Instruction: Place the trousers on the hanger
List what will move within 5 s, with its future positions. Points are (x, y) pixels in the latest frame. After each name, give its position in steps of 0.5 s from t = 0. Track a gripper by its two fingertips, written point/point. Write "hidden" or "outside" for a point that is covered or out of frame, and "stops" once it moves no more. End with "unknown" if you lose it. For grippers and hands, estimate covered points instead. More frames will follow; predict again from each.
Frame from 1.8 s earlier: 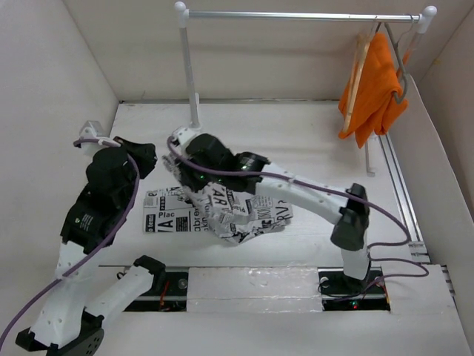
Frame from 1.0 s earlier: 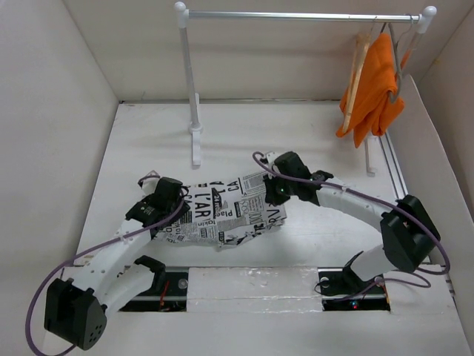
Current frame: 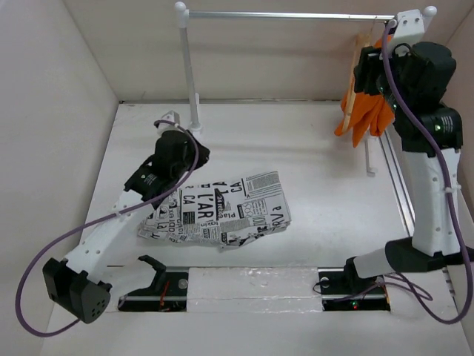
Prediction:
wooden hanger: (356, 77) (360, 77) (359, 80) (357, 89) (333, 102) (309, 119) (301, 129) (295, 154) (294, 175) (292, 189) (288, 198)
robot's left gripper: (203, 151)/(207, 150) (212, 169)/(218, 167) (229, 122)/(247, 117) (292, 111)/(313, 108) (301, 109)/(323, 105) (299, 120)/(318, 116) (303, 121)/(310, 119) (291, 148)/(297, 146) (282, 167)/(285, 166) (282, 185)/(284, 184) (275, 194)/(277, 193)
robot's right gripper: (355, 68)/(375, 64) (350, 112)/(355, 111) (369, 102)/(372, 101) (371, 118)/(374, 118) (347, 145)/(349, 144) (329, 157)/(332, 156) (326, 163)/(328, 162) (317, 186)/(323, 182) (300, 201)/(315, 189) (298, 190)/(298, 190) (279, 196)/(288, 192)

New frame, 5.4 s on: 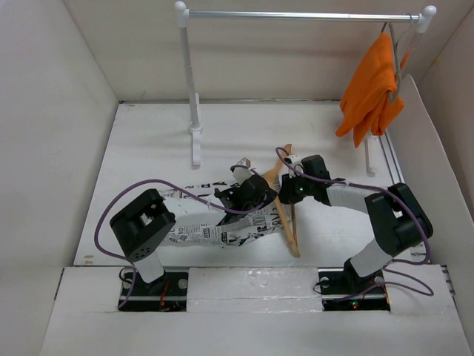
newspaper-print trousers: (218, 211) (259, 197) (275, 194) (277, 196) (281, 174) (282, 173) (287, 151) (313, 112) (322, 105) (339, 108) (325, 104)
wooden hanger: (284, 196) (273, 197) (263, 199) (268, 193) (281, 162) (281, 155) (290, 124) (321, 78) (337, 72) (349, 73) (338, 73)
robot's left gripper: (272, 194)/(275, 193) (265, 193)/(267, 192) (253, 196)/(255, 195) (262, 187)/(264, 187) (275, 149)/(278, 149) (277, 146)/(280, 146) (248, 113)/(283, 111) (194, 159)/(223, 152) (199, 175)/(227, 167) (204, 180)/(232, 172) (212, 188)/(241, 182)
robot's right gripper: (276, 200)/(277, 199) (307, 173)/(307, 173) (327, 176)/(327, 176) (320, 184)/(334, 184) (277, 191)/(288, 179) (266, 178)/(269, 177) (274, 143)/(276, 142) (311, 88)/(313, 89) (325, 77)/(326, 79) (339, 78)/(340, 80) (351, 75)/(362, 81)

